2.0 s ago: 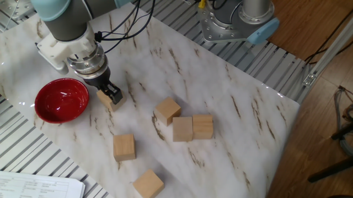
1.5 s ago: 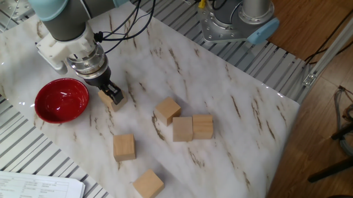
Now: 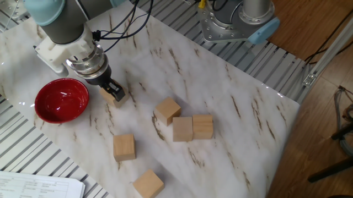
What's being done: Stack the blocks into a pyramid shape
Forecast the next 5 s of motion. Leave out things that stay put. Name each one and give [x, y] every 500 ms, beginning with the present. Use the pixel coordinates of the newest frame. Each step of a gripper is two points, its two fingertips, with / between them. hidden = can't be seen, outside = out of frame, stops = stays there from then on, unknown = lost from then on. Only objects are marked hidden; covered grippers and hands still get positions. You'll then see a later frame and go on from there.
wooden block: [114, 95] [111, 98] [108, 100] stops
gripper: [115, 96]/[113, 94] [109, 99]/[107, 97] [111, 101]/[106, 97] [114, 102]/[103, 95] [116, 104]/[100, 95] [118, 106]/[99, 96] [119, 107]/[99, 97] [120, 106]/[101, 97] [121, 105]/[102, 95] [119, 101]/[100, 92] [120, 100]/[101, 90]

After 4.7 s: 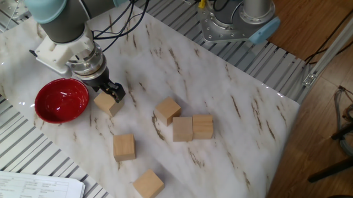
gripper: [119, 101]/[100, 91] [123, 102]/[103, 91] [123, 108]/[103, 99] [120, 114]/[99, 105] [118, 116]/[96, 109] [116, 120]/[94, 113] [110, 120]/[99, 116] [101, 120]/[100, 120] [93, 132]/[93, 132] [87, 140]/[87, 139] [87, 144]/[87, 144]

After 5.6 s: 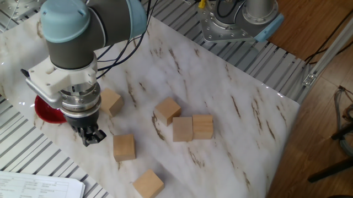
gripper: [89, 144]/[89, 144] [90, 144]/[90, 144] [91, 148]/[91, 148] [90, 147]/[89, 147] [99, 142]/[99, 142] [113, 147]/[113, 147] [120, 147]/[120, 147] [123, 146]/[115, 143] [130, 142]/[99, 139] [130, 136]/[98, 137] [135, 139]/[104, 138]

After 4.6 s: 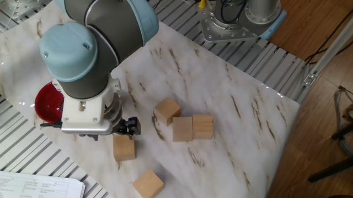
wooden block: [125, 147] [125, 147] [125, 147] [125, 147] [125, 147] [125, 147] [124, 147] [122, 147] [118, 144] [114, 140] [111, 136]
gripper: [131, 136]/[99, 137] [137, 140]/[106, 139] [138, 141]/[107, 140] [139, 143]/[109, 143] [137, 144]/[107, 143] [138, 148]/[111, 148] [135, 153]/[117, 151] [132, 151]/[114, 149] [127, 149]/[111, 146] [122, 147]/[106, 141] [119, 145]/[104, 138]

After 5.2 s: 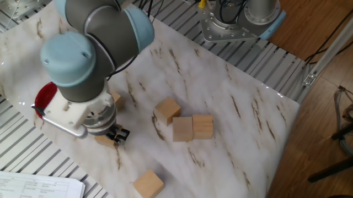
wooden block: [109, 135] [109, 132] [110, 130] [110, 127] [110, 123] [110, 118] [109, 115] [110, 115] [110, 115] [110, 114] [109, 112]
gripper: [117, 142]/[102, 135] [118, 139]/[103, 132] [118, 137]/[105, 130] [117, 133]/[104, 126] [116, 129]/[104, 122] [115, 124]/[104, 116] [116, 122]/[104, 114] [116, 122]/[105, 115] [116, 121]/[105, 114] [116, 120]/[106, 113] [115, 118]/[105, 111]

